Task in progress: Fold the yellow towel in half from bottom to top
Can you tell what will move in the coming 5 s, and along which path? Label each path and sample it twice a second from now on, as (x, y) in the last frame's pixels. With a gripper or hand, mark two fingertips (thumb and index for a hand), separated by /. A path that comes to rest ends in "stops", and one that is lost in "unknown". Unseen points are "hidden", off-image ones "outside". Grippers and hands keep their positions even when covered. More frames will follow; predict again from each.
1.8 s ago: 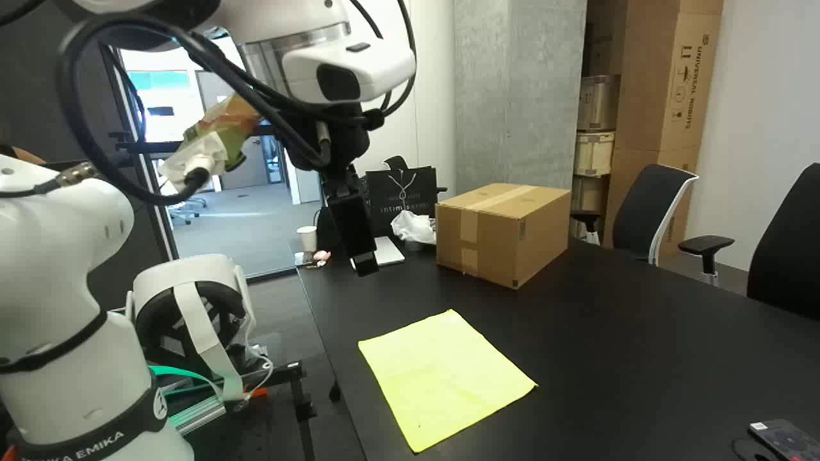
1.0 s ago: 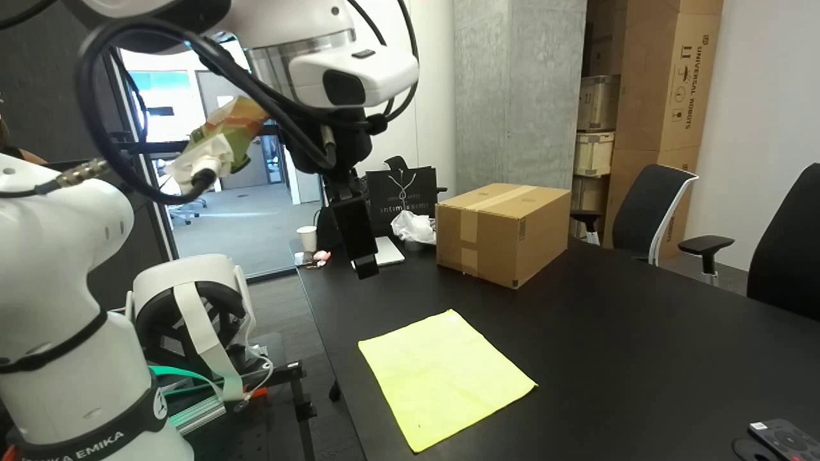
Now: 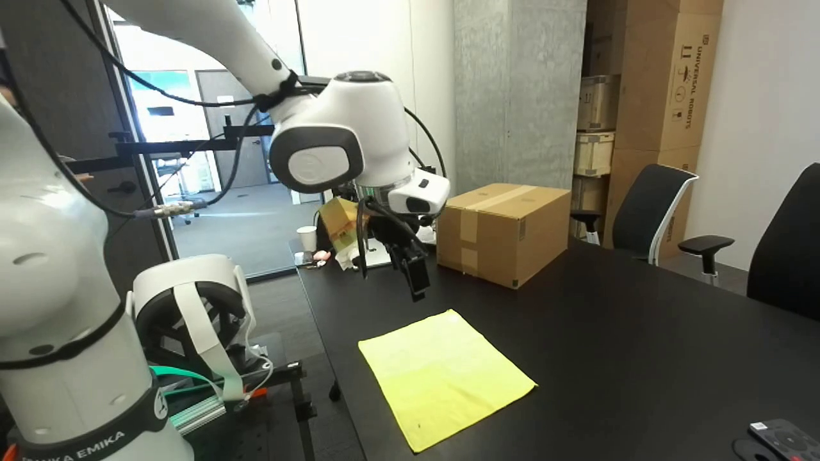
yellow towel: (445, 376) (445, 376) (445, 376) (445, 376) (445, 376) (445, 376) (445, 376) (445, 374) (447, 369) (451, 364) (461, 360)
hand on the right: (74, 161)/(91, 175) outside outside outside outside outside outside outside outside outside (133, 216)/(145, 216)
gripper: (420, 297)/(400, 269) (411, 344)/(395, 310) (416, 383)/(397, 347) (422, 423)/(401, 384) (422, 451)/(401, 411) (426, 456)/(404, 417) (426, 454)/(408, 422) (419, 433)/(414, 424) (429, 411)/(427, 408) (453, 384)/(452, 382) (480, 351)/(479, 350)

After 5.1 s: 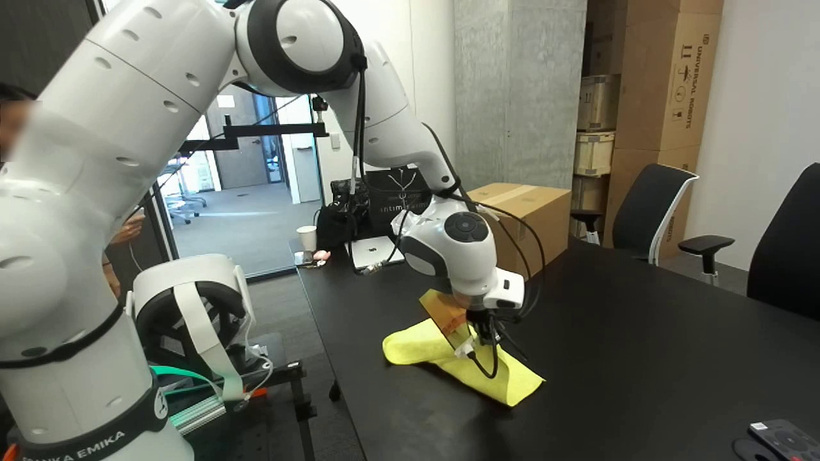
hand on the right: (133, 216)/(145, 216) (137, 224)/(151, 227) outside outside outside outside outside outside outside (138, 192)/(150, 195) (138, 193)/(150, 196)
gripper: (485, 343)/(483, 342) (505, 346)/(500, 341) (528, 367)/(509, 346) (478, 391)/(457, 362) (430, 377)/(409, 352) (418, 344)/(394, 326) (401, 337)/(376, 322) (388, 343)/(363, 328) (375, 347)/(352, 332) (378, 346)/(354, 334) (386, 346)/(362, 336)

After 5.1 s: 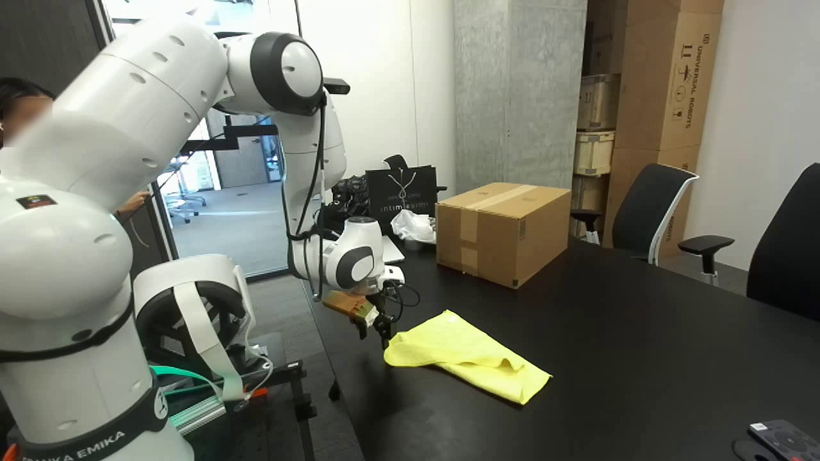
hand on the right: (138, 193)/(150, 196) (139, 198)/(151, 201) (139, 199)/(150, 202) (138, 199)/(150, 201) (138, 199)/(150, 201) (140, 203)/(153, 206) outside outside (146, 182)/(159, 183) (159, 183)/(172, 184) (175, 184)/(187, 186)
gripper: (386, 347)/(364, 337) (384, 348)/(377, 345) (401, 355)/(399, 354) (407, 357)/(392, 351) (407, 360)/(382, 349) (405, 360)/(382, 350) (406, 360)/(397, 355) (407, 354)/(404, 353) (413, 338)/(411, 338) (421, 321)/(419, 321) (429, 306)/(427, 306)

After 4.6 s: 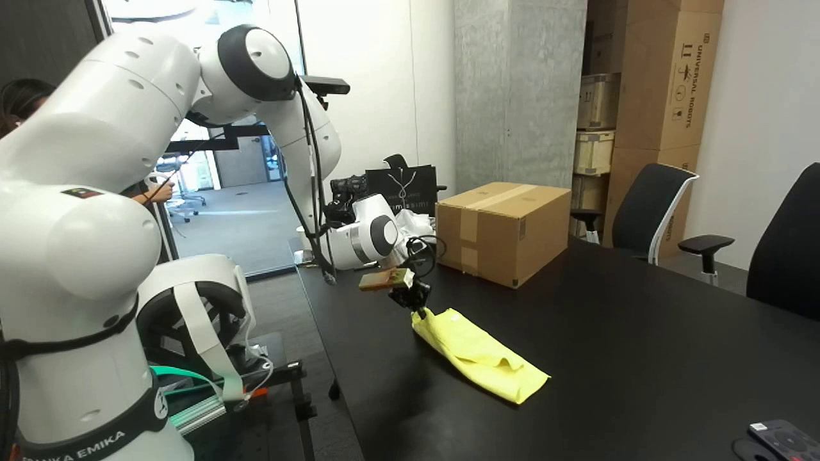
yellow towel: (478, 353) (479, 349) (482, 344) (487, 340) stops
hand on the right: (161, 183)/(174, 184) (178, 185)/(191, 186) (199, 188)/(210, 189) (223, 197)/(235, 198) (202, 197)/(217, 199) (88, 161)/(107, 168) (19, 140)/(41, 150) outside outside outside outside
hand on the left: outside outside outside outside outside outside (123, 290)/(133, 292) (120, 293)/(130, 295) (117, 295)/(127, 297) (109, 300)/(120, 303) (99, 305)/(106, 310)
gripper: (423, 317)/(421, 317) (432, 303)/(429, 304) (449, 291)/(447, 292) (475, 282)/(473, 283) (524, 286)/(504, 287) (555, 304)/(524, 302) (538, 325)/(507, 313) (504, 337)/(481, 313) (463, 350)/(443, 319) (432, 344)/(408, 309) (431, 282)/(396, 250)

